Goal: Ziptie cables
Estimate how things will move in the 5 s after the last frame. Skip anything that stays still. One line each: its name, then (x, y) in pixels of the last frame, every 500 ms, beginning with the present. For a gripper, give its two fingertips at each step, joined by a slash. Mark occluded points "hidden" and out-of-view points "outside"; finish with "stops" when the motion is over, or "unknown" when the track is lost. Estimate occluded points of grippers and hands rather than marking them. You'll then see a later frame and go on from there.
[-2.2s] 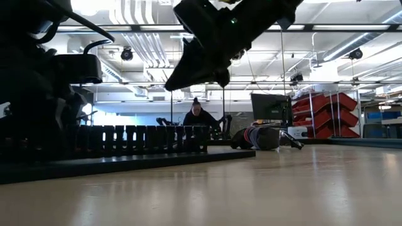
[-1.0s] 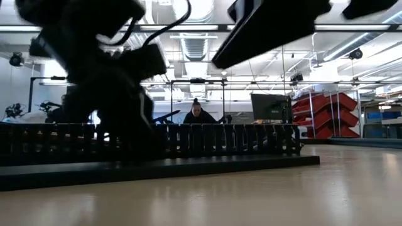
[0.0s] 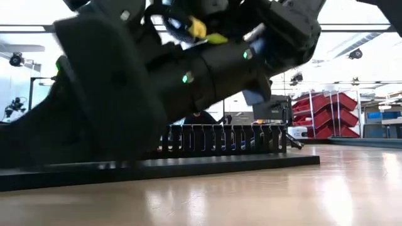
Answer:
black slotted cable duct: (142, 143) (136, 143) stops
long black duct cover: (135, 171) (138, 170) (138, 169) (137, 170) (137, 171) (136, 171) (136, 171) (131, 101) (197, 35) (259, 40) (266, 76)
left gripper: outside outside outside outside outside outside outside (118, 14)/(123, 11) (111, 36)/(115, 34) (109, 74)/(113, 71) (117, 87)/(121, 83)
right gripper: (0, 154)/(0, 168) (0, 171)/(0, 187) (0, 135)/(0, 154) (0, 150)/(0, 169) (0, 164)/(0, 183) (0, 173)/(0, 192) (0, 177)/(0, 191) (30, 104)/(34, 116) (128, 44)/(135, 52) (193, 51)/(199, 56) (200, 79)/(205, 83)

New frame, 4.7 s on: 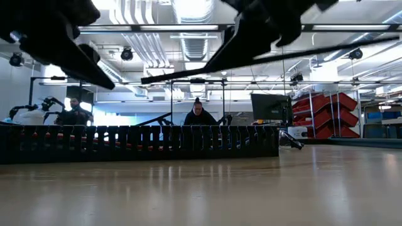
long black duct cover: (270, 60) (264, 81) (262, 80) (261, 82) (249, 93) (240, 101) (239, 111) (241, 116) (239, 100) (242, 105) (243, 113)
left gripper: (111, 90)/(116, 86) (119, 89)/(123, 85) (119, 103)/(123, 99) (117, 130)/(122, 126) (109, 145)/(115, 138) (106, 154)/(113, 146) stops
right gripper: (199, 70)/(203, 73) (201, 82)/(206, 86) (200, 79)/(205, 84) (199, 81)/(203, 86) (189, 92)/(193, 97) (182, 100)/(186, 104) (180, 112)/(186, 116) (183, 117)/(189, 122) (181, 99)/(187, 104) (183, 106)/(190, 111) (185, 115)/(192, 121)

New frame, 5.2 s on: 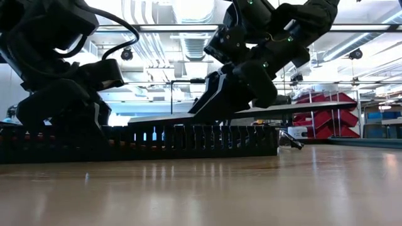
long black duct cover: (243, 113) (244, 114) (247, 117) (247, 120) (246, 123) (246, 126) stops
right gripper: (185, 115)/(192, 121) (184, 115)/(190, 121) (185, 114)/(190, 120) (186, 116)/(192, 123) (187, 119)/(193, 126) (187, 122)/(195, 129) (187, 121)/(194, 128) (186, 121)/(193, 127) (187, 121)/(194, 128) (188, 123)/(194, 128) (188, 124)/(193, 129)

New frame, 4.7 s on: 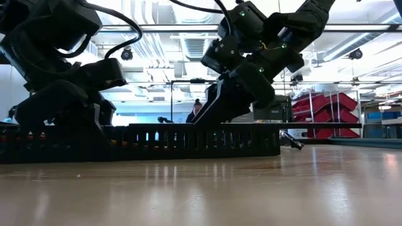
black slotted cable duct: (135, 143) (135, 143) (135, 143) (145, 141) (161, 137) (157, 142) (157, 142) (151, 142) (144, 142) (145, 142) (148, 142)
long black duct cover: (246, 127) (245, 127) (240, 127) (238, 125) (237, 121) (231, 127) (229, 127) (223, 127) (217, 127) stops
bundle of coloured cables: (122, 145) (122, 145) (122, 145) (129, 144) (139, 141) (134, 145) (134, 145) (129, 145) stops
left gripper: (112, 153)/(117, 146) (112, 153)/(117, 146) (111, 153)/(117, 146) (120, 152)/(126, 144) (135, 150)/(140, 142) (141, 152)/(149, 144) (78, 159)/(90, 149) (81, 158)/(93, 149) (85, 158)/(97, 149) (72, 159)/(87, 150) (66, 160)/(82, 151)
right gripper: (189, 124)/(193, 129) (188, 124)/(192, 129) (184, 124)/(189, 129) (180, 123)/(185, 128) (176, 121)/(180, 126) (172, 124)/(177, 129) (173, 124)/(177, 129) (167, 124)/(172, 129) (162, 124)/(166, 129) (163, 124)/(167, 129) (166, 124)/(171, 129)

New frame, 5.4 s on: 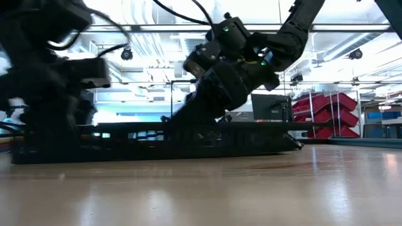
black slotted cable duct: (155, 141) (169, 141) (182, 141) (184, 141) (191, 140) (197, 141) (200, 140) (202, 137) (205, 139) (207, 141) (210, 140)
long black duct cover: (215, 126) (217, 126) (220, 127) (218, 127) (216, 125) (216, 126) (214, 126) (208, 124) stops
bundle of coloured cables: (133, 144) (145, 144) (156, 145) (157, 145) (165, 144) (170, 144) (174, 144) (177, 142) (180, 143) (183, 144) (185, 144)
left gripper: (70, 159)/(84, 151) (80, 158)/(92, 149) (90, 156)/(100, 148) (84, 156)/(94, 148) (88, 157)/(97, 149) (87, 156)/(96, 148) (86, 156)/(95, 148) (86, 156)/(95, 148) (91, 155)/(98, 147) (94, 154)/(101, 147) (95, 154)/(102, 147)
right gripper: (164, 123)/(168, 128) (162, 124)/(166, 129) (160, 124)/(164, 129) (161, 124)/(165, 129) (158, 123)/(163, 128) (158, 124)/(162, 129) (156, 124)/(160, 129) (151, 122)/(155, 127) (146, 123)/(151, 128) stops

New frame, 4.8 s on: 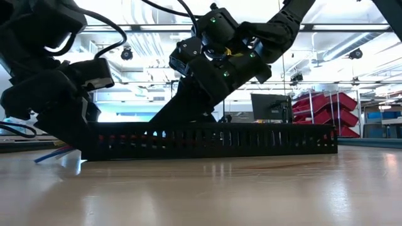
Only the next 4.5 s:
black slotted cable duct: (209, 141) (211, 140) (194, 141) (157, 142) (120, 142) (103, 143) (99, 143) (95, 143) stops
long black duct cover: (208, 126) (210, 126) (195, 127) (157, 128) (119, 128) (102, 129) (98, 128) (94, 128) stops
bundle of coloured cables: (185, 144) (186, 144) (168, 144) (134, 145) (100, 145) (85, 146) (81, 146) (77, 146) stops
left gripper: (95, 154)/(102, 147) (95, 154)/(102, 147) (77, 155)/(87, 148) (47, 155)/(60, 148) (17, 156)/(33, 148) (38, 155)/(53, 148) (94, 155)/(103, 147) (150, 154)/(153, 146) (162, 154)/(165, 146) (171, 153)/(174, 145)
right gripper: (146, 124)/(150, 129) (146, 123)/(151, 128) (170, 109)/(175, 112) (216, 118)/(221, 121) (262, 127)/(267, 130) (271, 131)/(276, 135) (254, 133)/(259, 137) (238, 134)/(242, 139) (234, 132)/(238, 136) (235, 131)/(239, 135)

